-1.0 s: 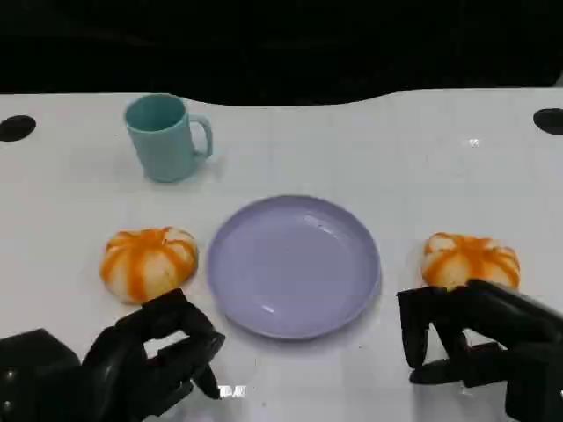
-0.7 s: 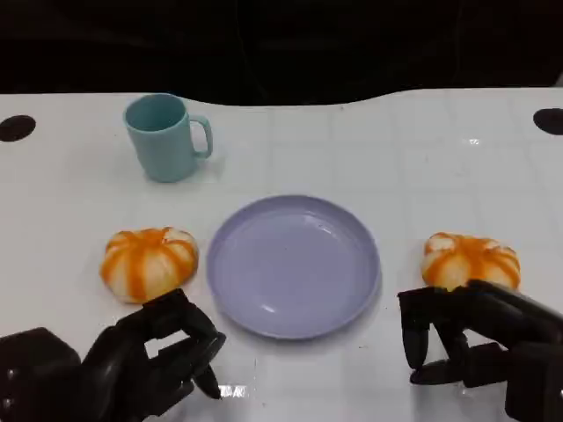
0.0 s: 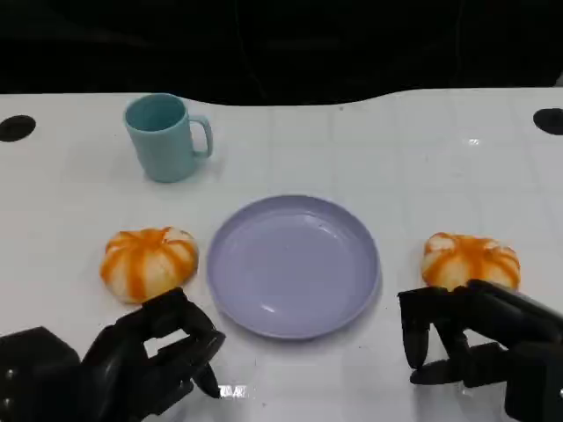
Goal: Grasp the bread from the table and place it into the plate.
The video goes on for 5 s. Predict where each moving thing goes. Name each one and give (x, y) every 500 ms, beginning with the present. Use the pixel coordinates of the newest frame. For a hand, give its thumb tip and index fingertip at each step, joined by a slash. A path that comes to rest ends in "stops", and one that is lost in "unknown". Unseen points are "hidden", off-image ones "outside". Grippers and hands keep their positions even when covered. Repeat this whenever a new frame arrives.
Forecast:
orange striped bread roll: (471, 272) (471, 272) (471, 272) (471, 272) (471, 272) (471, 272) (471, 272) (468, 265) (472, 252) (486, 233) (441, 202)
right robot hand: (411, 378)/(416, 367) (415, 360)/(419, 349) (432, 323)/(392, 261) (449, 321)/(402, 252) (465, 320)/(411, 244) (482, 318)/(421, 235) (485, 314)/(430, 244) (477, 299)/(433, 242) (475, 278)/(439, 229) (489, 258)/(456, 207) (441, 237)/(414, 187)

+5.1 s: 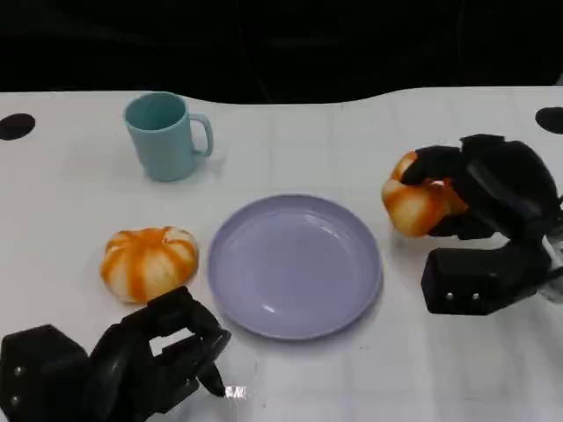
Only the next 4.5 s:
orange striped bread roll: (428, 193) (379, 203) (342, 225) (312, 252) (286, 262) (277, 288) stops
right robot hand: (428, 231)/(403, 181) (386, 245)/(358, 196) (352, 265)/(319, 217) (324, 287)/(285, 241) (313, 274)/(271, 214) (314, 267)/(270, 198) (341, 287)/(299, 219) (393, 311)/(356, 278) (410, 335)/(382, 320) (426, 359)/(408, 362)

